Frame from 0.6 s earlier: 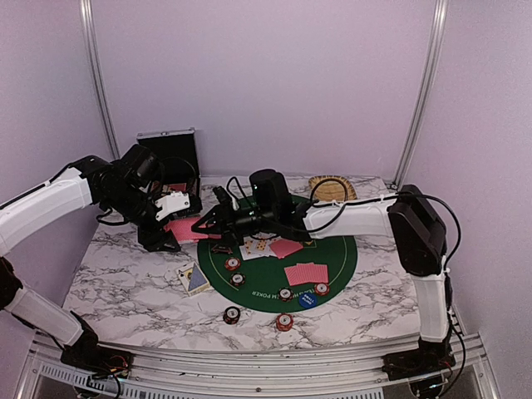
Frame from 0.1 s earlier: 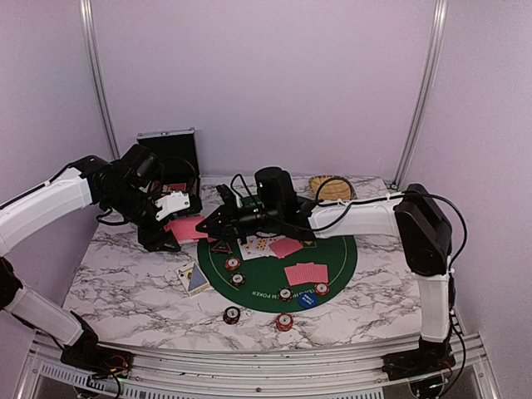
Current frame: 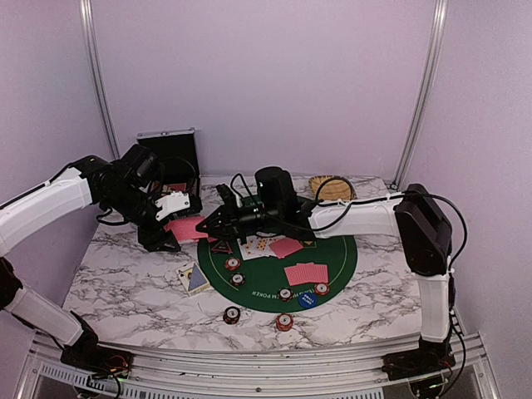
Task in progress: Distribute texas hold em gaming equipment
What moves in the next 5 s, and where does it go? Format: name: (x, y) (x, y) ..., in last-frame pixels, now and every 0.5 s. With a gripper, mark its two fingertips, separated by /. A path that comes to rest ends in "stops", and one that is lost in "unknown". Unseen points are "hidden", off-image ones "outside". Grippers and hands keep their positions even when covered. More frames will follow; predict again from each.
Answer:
red-backed playing card: (188, 228) (214, 224) (240, 221) (270, 231) (290, 241) (291, 242) stops
deck of red-backed cards: (180, 231) (180, 231) (180, 231) (180, 231) (180, 231) (180, 232) (179, 234) (177, 237) (173, 243) (170, 244) (167, 239)
robot's left gripper: (175, 229)/(178, 249) (176, 228)/(179, 248) (176, 228)/(179, 248) (176, 228)/(179, 248) (176, 228)/(179, 248) (176, 228)/(179, 248) (175, 231)/(178, 251) (171, 235)/(174, 255) (168, 239)/(173, 258) (165, 243)/(172, 261) (155, 240)/(165, 256)
robot's right gripper: (198, 228)/(200, 231) (205, 224)/(205, 225) (240, 221)/(240, 221) (285, 233)/(285, 233) (300, 241)/(300, 241) (299, 240)/(299, 240) (306, 244)/(306, 244) (304, 245)/(310, 248) (306, 240)/(322, 245) (312, 230)/(338, 234) (321, 214)/(349, 220)

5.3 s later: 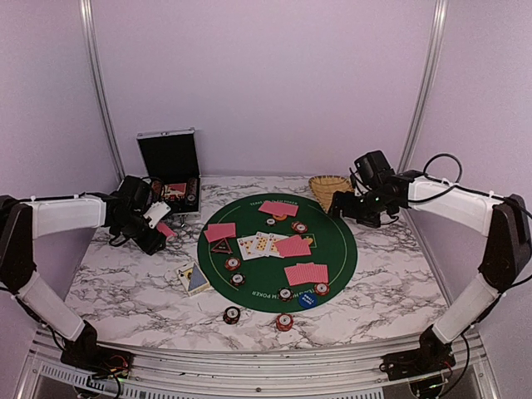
deck of red-backed cards: (162, 230) (161, 238) (164, 245) (167, 251) (170, 256) stops
robot's left gripper: (150, 234)/(163, 247) (151, 244)/(166, 253) (160, 253)/(175, 261) (164, 252)/(180, 259) (163, 251)/(183, 261) (163, 251)/(184, 261) (157, 245)/(181, 256) (135, 216)/(161, 220) (116, 215)/(143, 218) (117, 230)/(143, 234) (113, 216)/(140, 219)
robot's right gripper: (329, 213)/(358, 220) (331, 211)/(360, 220) (333, 212)/(362, 221) (335, 213)/(364, 222) (336, 212)/(365, 222) (337, 211)/(366, 220) (343, 208)/(374, 217) (375, 213)/(406, 221) (402, 224)/(432, 236) (403, 221)/(434, 229) (392, 223)/(422, 224)

